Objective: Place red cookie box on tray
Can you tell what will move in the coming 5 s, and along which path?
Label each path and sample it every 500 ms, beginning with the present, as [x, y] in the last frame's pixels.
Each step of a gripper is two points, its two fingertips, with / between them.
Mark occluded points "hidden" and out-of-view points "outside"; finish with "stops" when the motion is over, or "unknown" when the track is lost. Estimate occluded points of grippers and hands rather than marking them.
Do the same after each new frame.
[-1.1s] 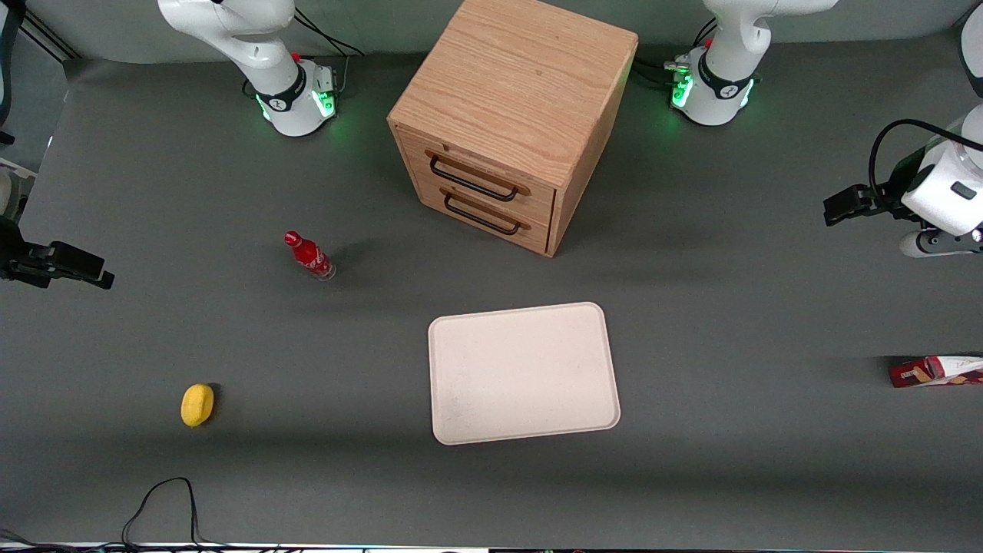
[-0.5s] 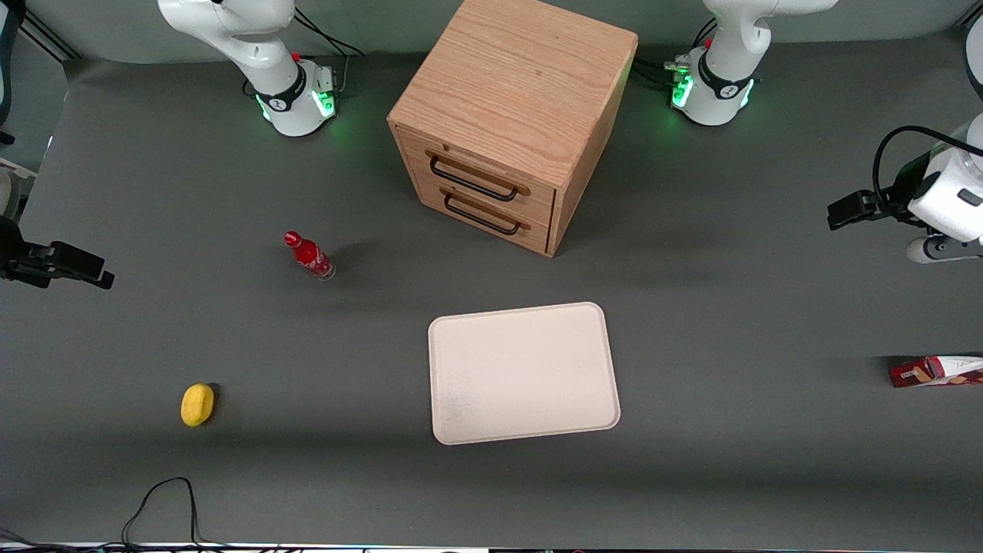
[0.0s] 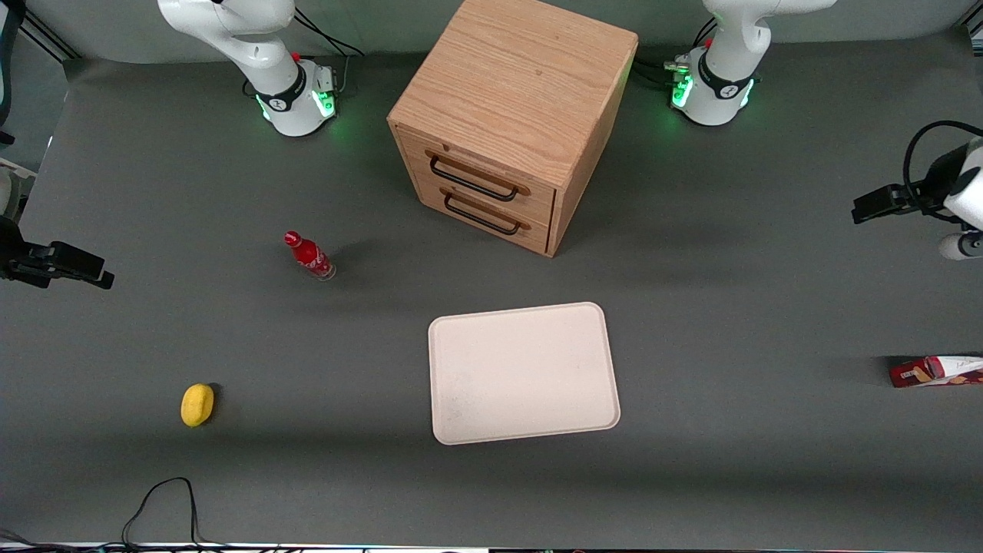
red cookie box: [948, 370] [948, 370] [948, 370] [948, 370] [948, 370] [948, 370] [948, 370] [952, 368] [957, 366] [977, 342] hidden
gripper: [859, 217]/[922, 209] outside outside outside outside [976, 331]/outside [971, 338]/outside [973, 362]/[978, 371] [975, 367]/[976, 369] outside outside

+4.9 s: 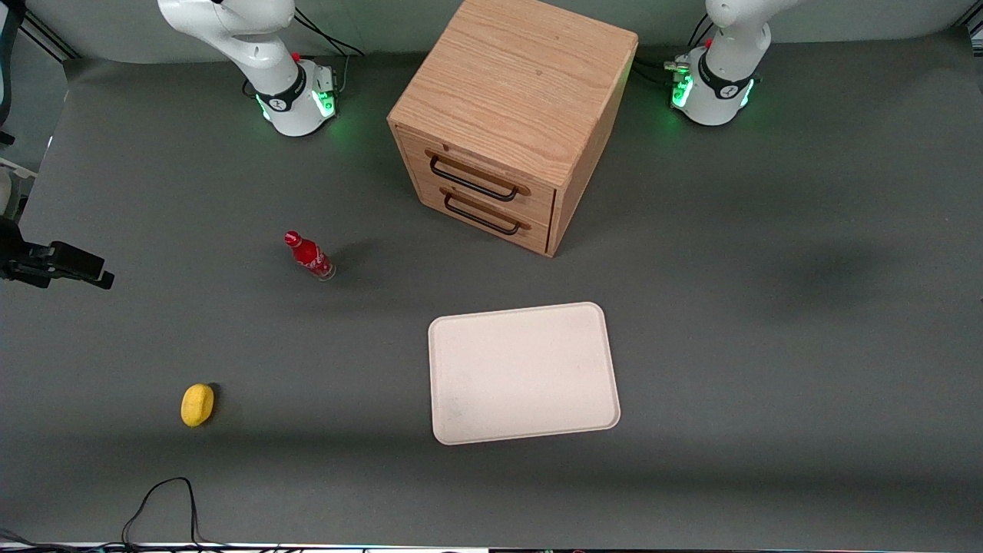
red cookie box: hidden [952, 264] [836, 270] [684, 323] [617, 366] [603, 370] [595, 370] stops
gripper: outside outside [838, 267]/[840, 268] [674, 321]/[676, 322] [609, 364]/[610, 364] [588, 371]/[590, 371] [587, 371]/[592, 370] [581, 372]/[618, 365] [632, 330]/[682, 321] [723, 265]/[778, 257] [833, 238]/[893, 229]

